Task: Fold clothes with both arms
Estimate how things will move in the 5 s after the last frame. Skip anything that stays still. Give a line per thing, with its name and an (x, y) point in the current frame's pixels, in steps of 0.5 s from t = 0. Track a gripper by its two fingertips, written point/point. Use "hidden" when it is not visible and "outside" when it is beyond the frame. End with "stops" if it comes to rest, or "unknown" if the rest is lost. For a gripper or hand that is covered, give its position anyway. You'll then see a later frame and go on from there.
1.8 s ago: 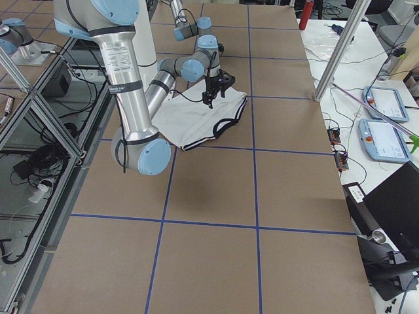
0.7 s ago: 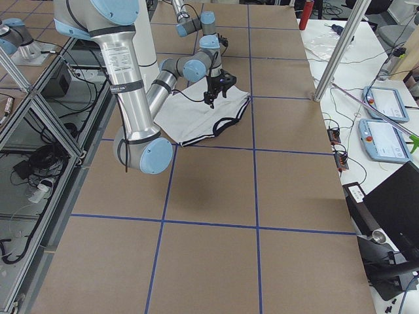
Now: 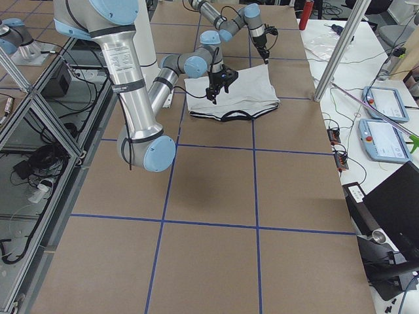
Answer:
robot's left gripper: (266, 64)/(266, 64) (283, 68)/(285, 69) (268, 61)/(270, 62) (263, 59)/(265, 60) (262, 60)/(264, 61) (261, 60)/(263, 61) (261, 59)/(263, 60) (259, 57)/(261, 58) stops
robot's right gripper: (227, 93)/(215, 104) (229, 88)/(218, 99) (221, 89)/(214, 100) (208, 92)/(208, 103) (201, 93)/(203, 103) (201, 99)/(204, 108) (197, 107)/(199, 116) (201, 96)/(199, 107) (207, 94)/(197, 104) (202, 97)/(192, 106) (203, 100)/(196, 105)

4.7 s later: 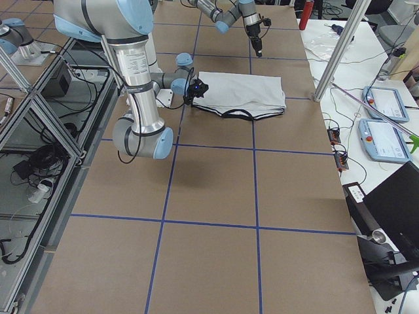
white shirt with black trim: (241, 96) (240, 96) (240, 96) (240, 96) (240, 96) (240, 96) (240, 96) (240, 96) (240, 96) (234, 94) (228, 92)
robot's left gripper: (259, 56)/(261, 57) (258, 56)/(260, 57) (253, 57)/(255, 58) (221, 65)/(223, 66) (201, 70)/(204, 73) (197, 72)/(200, 75) (197, 74)/(200, 76) (198, 74)/(199, 75) (198, 74)/(198, 74) (193, 65)/(193, 65) (190, 51)/(190, 51)
robot's right gripper: (202, 98)/(193, 106) (201, 102)/(199, 104) (201, 97)/(199, 98) (200, 95)/(199, 96) (200, 94)/(198, 95) (200, 94)/(198, 95) (200, 94)/(198, 95) (199, 94)/(198, 95) (199, 94)/(198, 95) (196, 93)/(194, 94) (188, 83)/(186, 84)

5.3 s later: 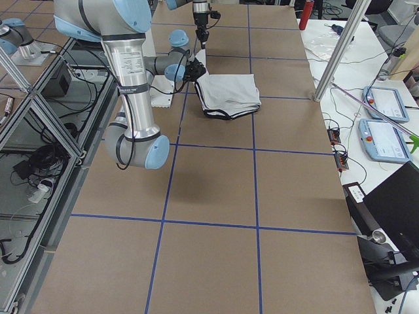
white shirt with black trim: (225, 92) (230, 92) (234, 93) stops
robot's left gripper: (204, 50)/(204, 50) (231, 53)/(231, 54) (240, 59)/(240, 59) (248, 62)/(249, 62) (263, 57)/(267, 60) (262, 52)/(262, 55) (264, 33)/(262, 36) (267, 14)/(263, 19) (258, 2)/(254, 6) outside/(251, 2) outside
robot's right gripper: (197, 81)/(196, 82) (225, 81)/(224, 82) (237, 85)/(236, 86) (254, 88)/(246, 94) (275, 89)/(265, 100) (280, 109)/(272, 122) (279, 133)/(275, 147) (273, 154)/(271, 172) (258, 182)/(261, 203) (240, 196)/(244, 218) (236, 198)/(240, 219)

